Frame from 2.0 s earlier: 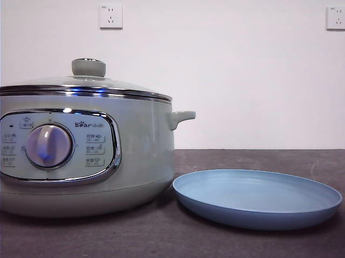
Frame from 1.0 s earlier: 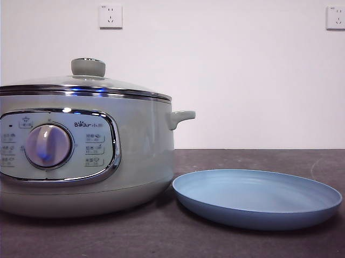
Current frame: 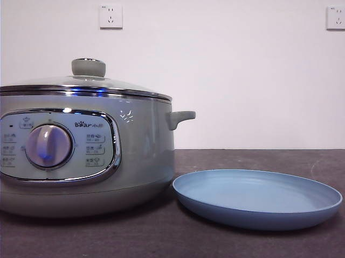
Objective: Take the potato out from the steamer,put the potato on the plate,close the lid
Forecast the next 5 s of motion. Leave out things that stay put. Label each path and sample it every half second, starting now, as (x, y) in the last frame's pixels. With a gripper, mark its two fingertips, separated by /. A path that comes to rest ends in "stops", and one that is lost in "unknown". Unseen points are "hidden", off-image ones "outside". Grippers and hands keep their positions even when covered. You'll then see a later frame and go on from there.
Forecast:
glass steamer lid with knob: (86, 83) (86, 83) (86, 83) (86, 83) (86, 83) (86, 83) (86, 83) (86, 83) (84, 68) (84, 6) hidden
left gripper: outside outside outside outside (73, 35)/(105, 15) (74, 61)/(107, 47) (74, 78)/(109, 73) (79, 75)/(107, 73) (78, 72)/(105, 70) outside outside

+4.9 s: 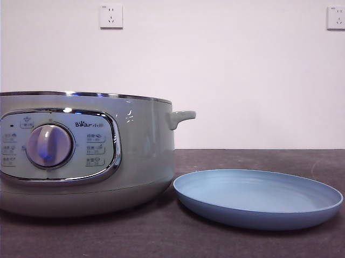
brown potato: hidden hidden hidden hidden hidden (97, 63) hidden hidden (270, 106) (260, 173) (260, 181)
right gripper: outside outside (75, 56)/(122, 75) (63, 102)/(109, 114) (67, 96)/(107, 101) (77, 70)/(109, 71) outside outside (248, 116)/(284, 111) (239, 184)/(272, 177) (235, 191)/(270, 182)

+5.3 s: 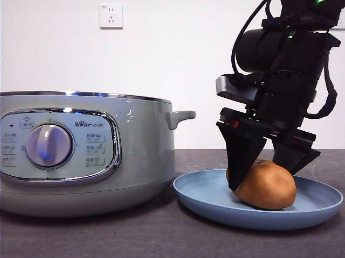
glass steamer lid with knob: hidden (73, 1) (80, 26) (87, 56) (91, 81) (83, 83) stops
left gripper: outside outside (85, 24)/(111, 22) (86, 43)/(112, 41) (89, 73)/(115, 70) (76, 75)/(104, 74) (70, 76)/(116, 69) outside outside outside outside
right gripper: (233, 190)/(272, 183) (240, 92)/(275, 99) outside outside outside outside outside outside outside outside outside

